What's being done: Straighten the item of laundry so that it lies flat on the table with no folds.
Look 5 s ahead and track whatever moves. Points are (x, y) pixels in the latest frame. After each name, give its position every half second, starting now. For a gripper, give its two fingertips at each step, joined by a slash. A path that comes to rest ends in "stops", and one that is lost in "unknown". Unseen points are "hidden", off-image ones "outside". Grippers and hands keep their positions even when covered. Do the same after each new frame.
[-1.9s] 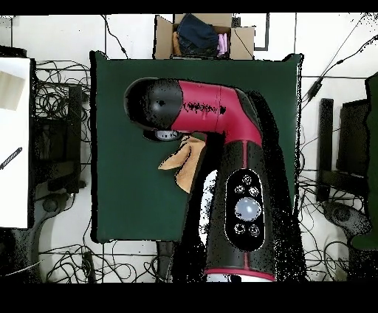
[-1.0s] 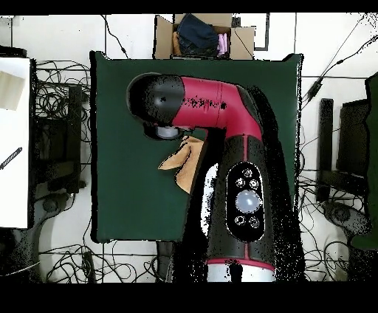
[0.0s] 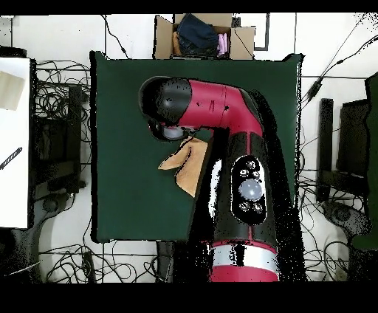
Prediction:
gripper: (171, 128)/(184, 128) (172, 129)/(186, 129) (177, 127)/(190, 127) (178, 125)/(191, 125) (179, 124)/(192, 124) (180, 125)/(193, 125) (180, 125)/(193, 125) (181, 125)/(194, 125) (182, 125)/(195, 125) (184, 125)/(197, 126) (186, 124)/(199, 125)

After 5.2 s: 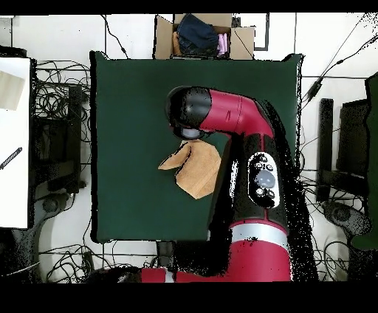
gripper: (186, 123)/(199, 124) (187, 124)/(199, 124) (187, 124)/(199, 125) (187, 124)/(199, 125) (188, 122)/(200, 123) (190, 124)/(202, 125) (192, 133)/(204, 134) (191, 139)/(203, 140) stops

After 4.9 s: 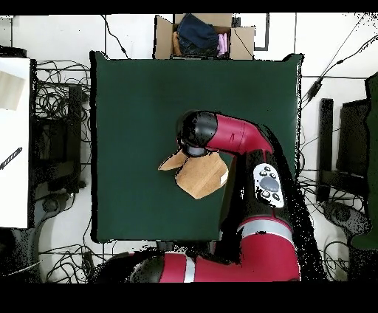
gripper: (190, 141)/(202, 142) (189, 143)/(201, 144) (186, 144)/(198, 145) (185, 145)/(196, 145) (184, 147)/(196, 148) (184, 148)/(196, 149) (185, 147)/(196, 147) stops

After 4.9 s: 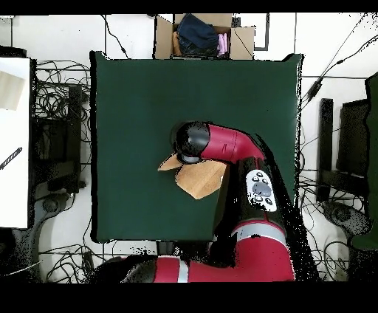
tan towel: (196, 168) (196, 168) (194, 167) (194, 167) (192, 167) (189, 167) (189, 167) (189, 167) (185, 164) (181, 160) (180, 159)
gripper: (186, 145)/(197, 146) (185, 145)/(197, 146) (190, 145)/(190, 145) (190, 145)/(190, 145) (187, 145)/(188, 145) (181, 145)/(182, 145) stops

